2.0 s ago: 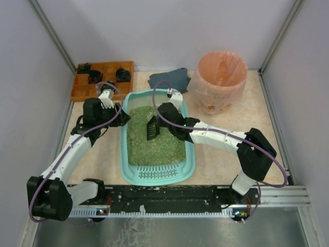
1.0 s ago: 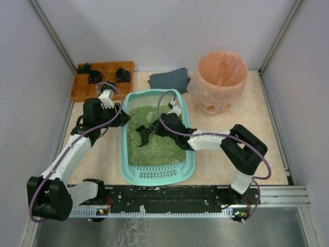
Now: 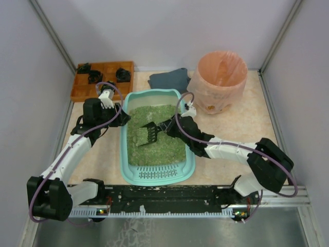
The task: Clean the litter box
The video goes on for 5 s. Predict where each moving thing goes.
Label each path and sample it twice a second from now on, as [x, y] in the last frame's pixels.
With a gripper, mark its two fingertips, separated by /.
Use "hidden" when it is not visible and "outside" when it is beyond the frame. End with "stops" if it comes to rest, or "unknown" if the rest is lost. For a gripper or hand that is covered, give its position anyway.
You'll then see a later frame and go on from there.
black slotted litter scoop: [154, 132] [163, 130] [170, 129] [167, 127] [156, 128] [149, 131] [148, 132] [150, 136] [157, 135] [167, 128] [167, 129]
pale green litter clump: [135, 139] [135, 139] [136, 139] [136, 139] [136, 139] [134, 139] [133, 139] [136, 141] [146, 138] [155, 131] [154, 132]
robot's right gripper: [160, 123]/[162, 124] [180, 120]/[181, 121] [181, 123]/[181, 124] [175, 119]/[176, 120] [159, 119]/[161, 119] [151, 123]/[153, 124] [149, 126]/[150, 126] [154, 129]/[155, 130] [164, 127]/[166, 127] [175, 120]/[176, 121] [179, 122]/[179, 123]

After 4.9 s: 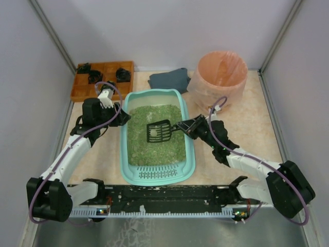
black slotted litter scoop: [167, 130] [169, 127] [165, 128] [171, 109] [192, 94] [218, 79] [234, 69] [233, 64] [233, 60] [209, 64] [180, 88]
pale green litter clump: [153, 133] [157, 128] [152, 128] [158, 108] [180, 95] [206, 85] [223, 78] hidden hidden hidden hidden
robot's right gripper: [177, 122]/[178, 123] [179, 120]/[179, 121] [175, 121]/[176, 122] [179, 105]/[180, 106] [221, 69]/[222, 71] [245, 62]/[246, 63] [242, 64]/[244, 64] [234, 64]/[237, 64] [236, 54]/[239, 54] [218, 55]/[220, 55] [175, 84]/[177, 83]

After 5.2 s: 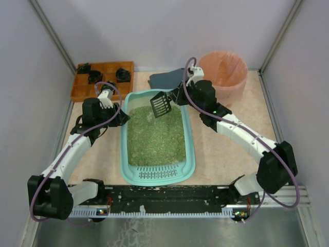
black slotted litter scoop: [166, 101] [157, 112] [147, 117] [145, 124] [149, 127] [157, 125] [161, 124] [163, 122] stops
pale green litter clump: hidden hidden hidden hidden [140, 130] [145, 128] [150, 125] [154, 123] [157, 121] [159, 122] [153, 122]
robot's right gripper: [169, 92]/[171, 92] [160, 104]/[162, 104] [147, 109]/[149, 109] [147, 117]/[148, 117] [152, 119]/[154, 120] [163, 117]/[164, 118] [174, 113]/[174, 114] [176, 115]/[177, 116] [178, 114]/[178, 115] [175, 116]/[176, 117] [172, 114]/[172, 115]

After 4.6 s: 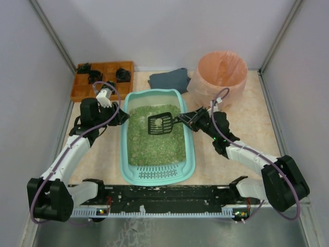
black slotted litter scoop: [168, 122] [165, 122] [161, 124] [157, 125] [159, 119] [180, 90] hidden hidden hidden hidden [170, 91]
pale green litter clump: [158, 122] [151, 122] [150, 128] [151, 134] [152, 128] [170, 98] hidden hidden hidden hidden hidden
robot's right gripper: [178, 115]/[178, 116] [169, 115]/[170, 116] [169, 115]/[170, 116] [169, 117]/[169, 118] [168, 113]/[168, 114] [192, 82]/[192, 83] [233, 71]/[234, 72] [235, 58]/[237, 58] [224, 58]/[226, 57] [218, 49]/[220, 49] [169, 87]/[170, 86]

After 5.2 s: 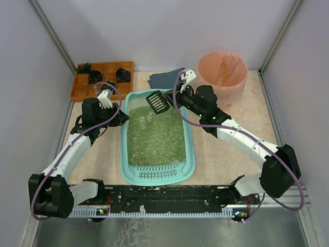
black slotted litter scoop: [163, 100] [155, 112] [146, 105] [141, 110] hidden [140, 132] [144, 125] [151, 115] [147, 119] [146, 124] [146, 130]
robot's left gripper: [124, 117]/[129, 117] [122, 115]/[129, 115] [113, 112]/[120, 111] [98, 118]/[109, 113] [96, 119]/[107, 114] [96, 120]/[107, 114] [97, 120]/[108, 114] [108, 117]/[116, 114] [116, 117]/[123, 116] [121, 118]/[127, 116] [123, 118]/[128, 117]
robot's right gripper: [163, 93]/[165, 92] [153, 107]/[154, 105] [144, 102]/[145, 100] [136, 106]/[137, 104] [131, 112]/[132, 110] [134, 127]/[134, 126] [141, 123]/[142, 121] [149, 105]/[151, 104] [147, 108]/[149, 108] [145, 115]/[146, 114] [146, 122]/[147, 122]

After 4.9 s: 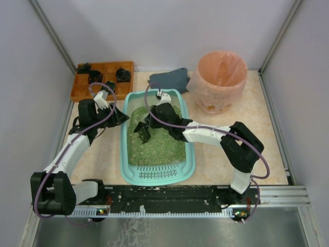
black slotted litter scoop: [145, 129] [146, 132] [146, 136] [151, 134] [165, 125] [171, 122] [168, 123] [162, 126] [161, 127] [163, 115] [194, 85]
pale green litter clump: [136, 135] [134, 136] [133, 138] [137, 135] [152, 123] [158, 118] [155, 121] [146, 132] [149, 131] [150, 117] [182, 86]
small pale green litter clump: [132, 136] [131, 137] [132, 140] [136, 139] [150, 129] [156, 126] [158, 127] [150, 136] [150, 136] [152, 123] [180, 92]
robot's right gripper: [145, 120]/[147, 120] [148, 124]/[149, 124] [150, 128]/[151, 128] [155, 123]/[156, 124] [176, 118]/[177, 119] [184, 116]/[185, 117] [177, 115]/[177, 116] [175, 116]/[176, 117] [172, 118]/[172, 119] [173, 116]/[174, 117] [204, 73]/[204, 74]

